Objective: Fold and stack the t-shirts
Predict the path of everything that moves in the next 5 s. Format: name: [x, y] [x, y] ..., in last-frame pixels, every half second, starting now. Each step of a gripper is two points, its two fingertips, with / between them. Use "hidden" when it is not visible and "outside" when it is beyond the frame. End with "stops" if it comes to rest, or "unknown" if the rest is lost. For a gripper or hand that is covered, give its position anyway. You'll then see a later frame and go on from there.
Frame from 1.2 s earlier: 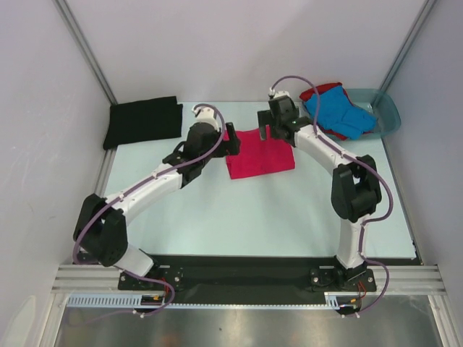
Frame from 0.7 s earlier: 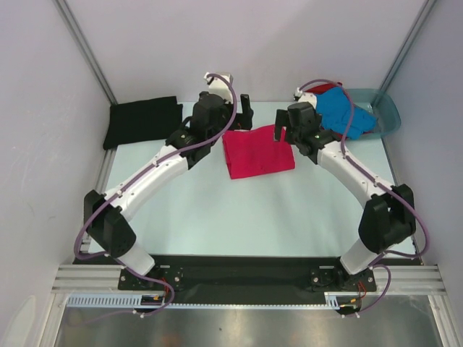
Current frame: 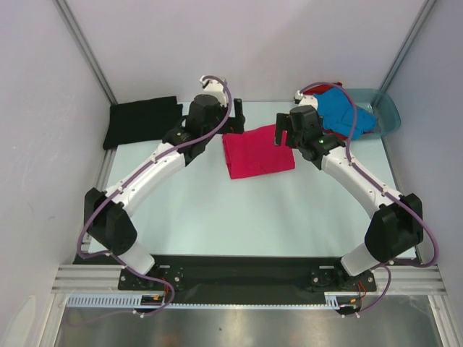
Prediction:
folded pink t-shirt: [258, 152] [258, 152] [258, 152] [258, 152] [260, 151] [265, 151] [257, 142] [226, 123] [201, 116] [171, 110] [150, 109]
robot's left gripper: [217, 117]/[242, 118] [208, 143]/[229, 140] [212, 157]/[230, 151] [221, 160]/[236, 154] [227, 158]/[241, 151] [249, 156]/[255, 154] [243, 142]/[243, 142] [222, 104]/[222, 104] [189, 99]/[189, 99] [159, 95]/[159, 95] [130, 95]/[130, 95]
robot's right gripper: [279, 136]/[304, 137] [280, 139]/[304, 138] [283, 141]/[308, 141] [286, 145]/[311, 145] [291, 146]/[316, 147] [294, 146]/[318, 147] [295, 150]/[319, 151] [294, 150]/[318, 151] [291, 154]/[315, 154] [288, 156]/[311, 156] [284, 156]/[306, 156]

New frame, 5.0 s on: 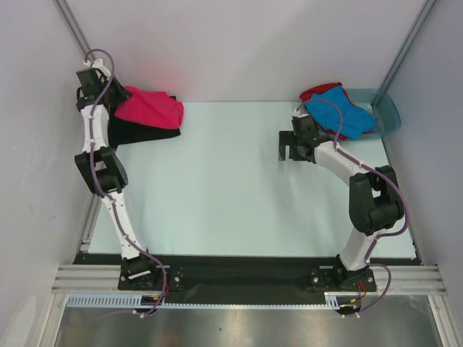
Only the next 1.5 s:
folded pink t-shirt: [150, 108] [152, 119] stops
robot's left gripper: [131, 95]/[131, 95] [120, 115]/[138, 106] [167, 89]/[186, 85] [203, 130]/[226, 132]
robot's right gripper: [284, 156]/[306, 156] [284, 158]/[306, 157] [283, 159]/[306, 159] [272, 162]/[295, 161]

